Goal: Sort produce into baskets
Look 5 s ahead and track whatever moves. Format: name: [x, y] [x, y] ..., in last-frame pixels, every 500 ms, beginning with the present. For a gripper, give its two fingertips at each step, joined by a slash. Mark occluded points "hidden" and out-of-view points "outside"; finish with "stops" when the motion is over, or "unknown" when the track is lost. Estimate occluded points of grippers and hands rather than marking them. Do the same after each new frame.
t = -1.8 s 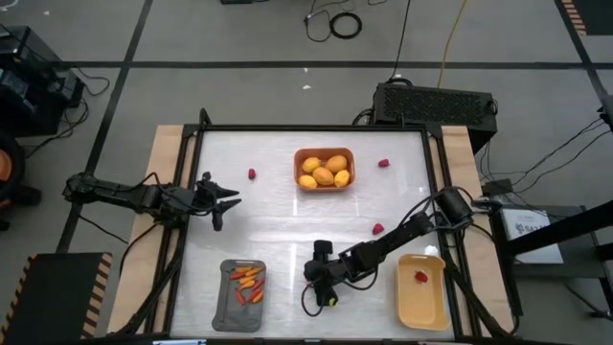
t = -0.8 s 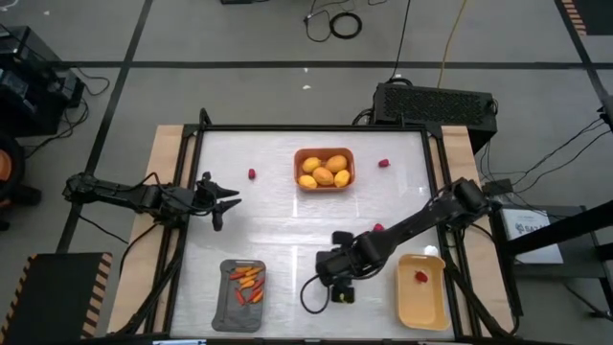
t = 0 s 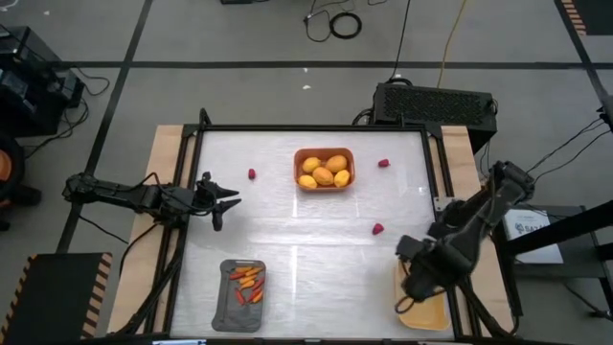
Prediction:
robot's right gripper: [419, 263]/[423, 255] [429, 277]/[436, 267] [415, 270]/[425, 257] [341, 232]/[350, 218] [291, 182]/[298, 166] [264, 176]/[271, 163] [250, 173]/[258, 162] [243, 175]/[252, 165] [247, 178]/[255, 169] [250, 177]/[252, 174] [269, 179]/[271, 176]

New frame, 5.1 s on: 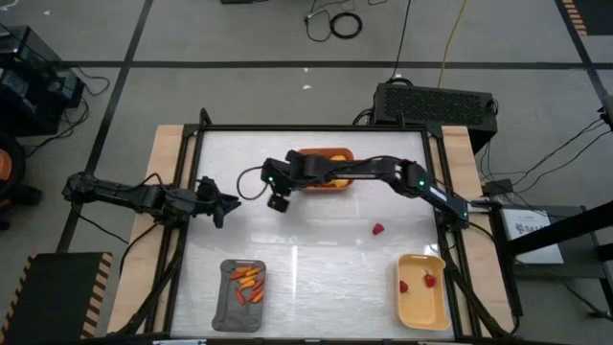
robot's left gripper: [239, 199]/[241, 203] [240, 194]/[243, 199] [254, 192]/[255, 200] [269, 189]/[271, 196] [274, 194]/[276, 201] [275, 199]/[276, 207] [275, 200]/[276, 208] [275, 201]/[276, 209] [275, 200]/[276, 208] [275, 195]/[276, 203] [275, 194]/[276, 201]
robot's right gripper: [277, 183]/[279, 179] [314, 205]/[315, 201] [352, 247]/[354, 242] [407, 284]/[411, 281] [421, 286]/[426, 283] [420, 287]/[432, 280] [390, 238]/[403, 232] [377, 185]/[387, 178] [375, 164]/[390, 158] [376, 161]/[393, 158] [376, 162]/[393, 162]

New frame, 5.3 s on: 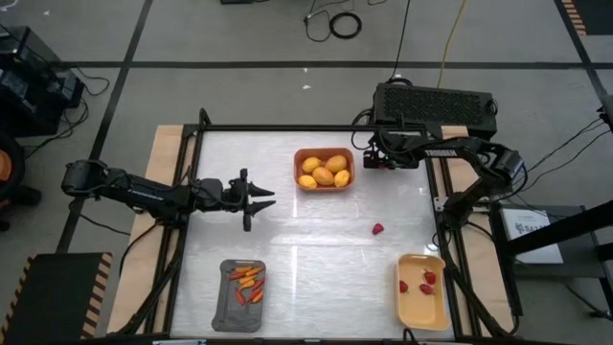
red strawberry: [383, 163] hidden hidden [379, 193] [393, 234] [407, 264] [413, 274] [413, 280] stops
robot's right gripper: [375, 162]/[392, 163] [377, 163]/[387, 164] [365, 166]/[373, 166] [373, 193]/[381, 192] [386, 239]/[394, 235] [408, 272]/[417, 267] [416, 279]/[425, 273] [412, 280]/[426, 270] [403, 273]/[416, 262] [380, 244]/[393, 235] [379, 230]/[393, 224]

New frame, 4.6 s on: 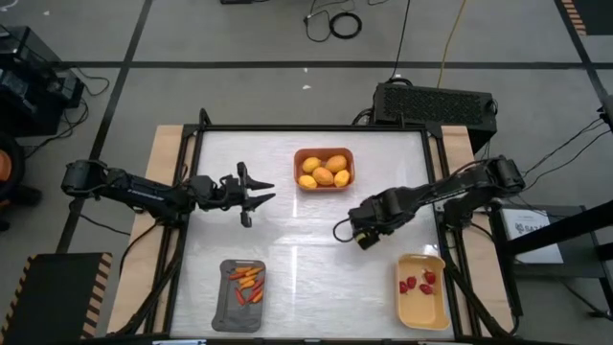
robot's right gripper: [374, 238]/[387, 229] [378, 231]/[391, 225] [373, 230]/[386, 224] [375, 221]/[388, 217] [373, 216]/[387, 213] [375, 222]/[383, 220] [370, 241]/[374, 240] [360, 289]/[364, 288] [418, 292]/[423, 289] [426, 286]/[432, 284] [422, 286]/[434, 281]

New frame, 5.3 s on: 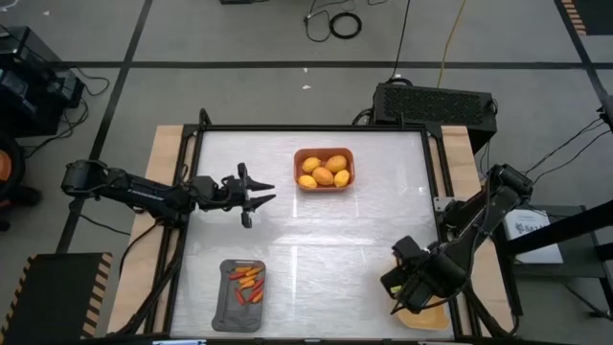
robot's left gripper: [275, 187]/[276, 195] [276, 195]/[276, 203] [272, 188]/[273, 195] [248, 175]/[249, 183] [239, 175]/[240, 183] [243, 181]/[244, 189] [243, 181]/[244, 189] [243, 180]/[244, 187] [245, 182]/[246, 188] stops
robot's right gripper: [400, 272]/[410, 266] [360, 251]/[367, 242] [326, 232]/[326, 232] [321, 207]/[321, 207] [340, 185]/[340, 185] [365, 186]/[365, 186] [374, 189]/[374, 189] [376, 189]/[376, 189] [376, 192]/[376, 192] [378, 186]/[378, 186] [378, 186]/[378, 186]

